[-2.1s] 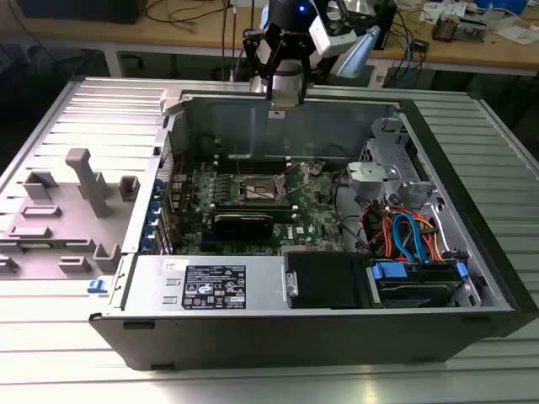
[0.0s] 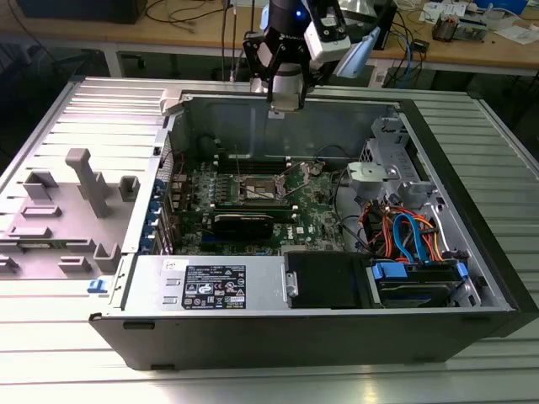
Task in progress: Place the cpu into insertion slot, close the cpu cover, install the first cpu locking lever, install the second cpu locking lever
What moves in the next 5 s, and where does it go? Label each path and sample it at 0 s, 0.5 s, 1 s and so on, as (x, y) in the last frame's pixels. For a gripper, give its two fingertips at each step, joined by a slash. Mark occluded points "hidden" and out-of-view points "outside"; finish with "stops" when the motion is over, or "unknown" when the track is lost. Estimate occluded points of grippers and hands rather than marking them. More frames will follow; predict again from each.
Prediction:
silver square CPU: (286, 103) (286, 104) (285, 106) (285, 109) (285, 110) (285, 110) (285, 110) (285, 112) (285, 113) stops
gripper: (298, 102)/(271, 100) (299, 105)/(272, 101) (300, 108)/(273, 103) (300, 112)/(275, 105) (300, 114)/(275, 105) (300, 114)/(275, 105) (300, 114)/(275, 105) (300, 115)/(276, 106) (300, 117)/(277, 107) (300, 120)/(279, 109) (300, 123)/(280, 110)

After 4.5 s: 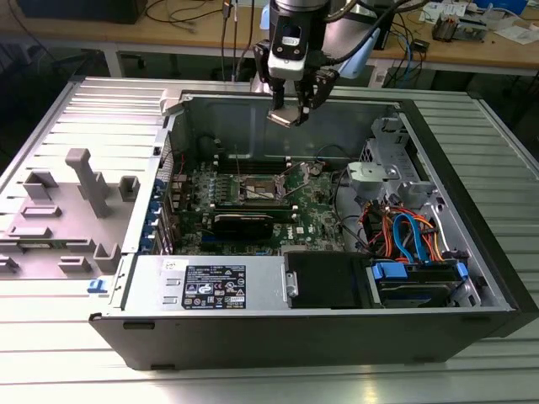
silver square CPU: (285, 115) (285, 116) (285, 117) (285, 118) (285, 121) (285, 122) (285, 125) (284, 128) (284, 132) (284, 135) (284, 137)
gripper: (300, 120)/(279, 109) (300, 123)/(280, 110) (300, 123)/(280, 110) (299, 124)/(281, 111) (299, 127)/(283, 114) (298, 131)/(284, 116) (297, 133)/(285, 118) (296, 137)/(287, 121) (295, 141)/(287, 125) (294, 144)/(288, 128) (293, 148)/(289, 131)

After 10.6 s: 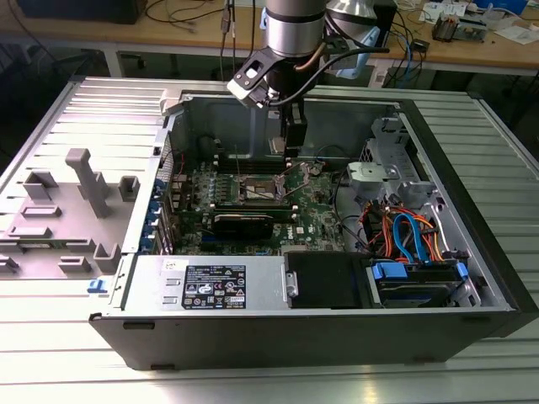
silver square CPU: (282, 146) (282, 146) (280, 147) (276, 150) (275, 152) (274, 154) (272, 155) (271, 157) (270, 158) stops
gripper: (290, 155)/(286, 138) (290, 155)/(286, 139) (290, 156)/(286, 139) (285, 160)/(281, 143) (280, 163)/(277, 146) (279, 166)/(277, 150) (278, 167)/(277, 151) (278, 167)/(277, 151) (278, 168)/(277, 151) (277, 170)/(276, 153) (273, 171)/(272, 154)

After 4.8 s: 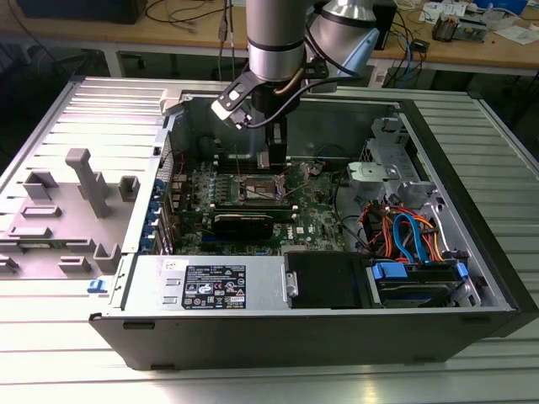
silver square CPU: (269, 160) (267, 163) (265, 167) (263, 170) (261, 174) (259, 177) (257, 181) (257, 184) stops
gripper: (275, 170)/(274, 153) (271, 172)/(270, 155) (270, 175)/(269, 158) (269, 179)/(268, 162) (267, 184)/(266, 167) (265, 188)/(265, 171) (264, 192)/(263, 175) (263, 194)/(262, 177) stops

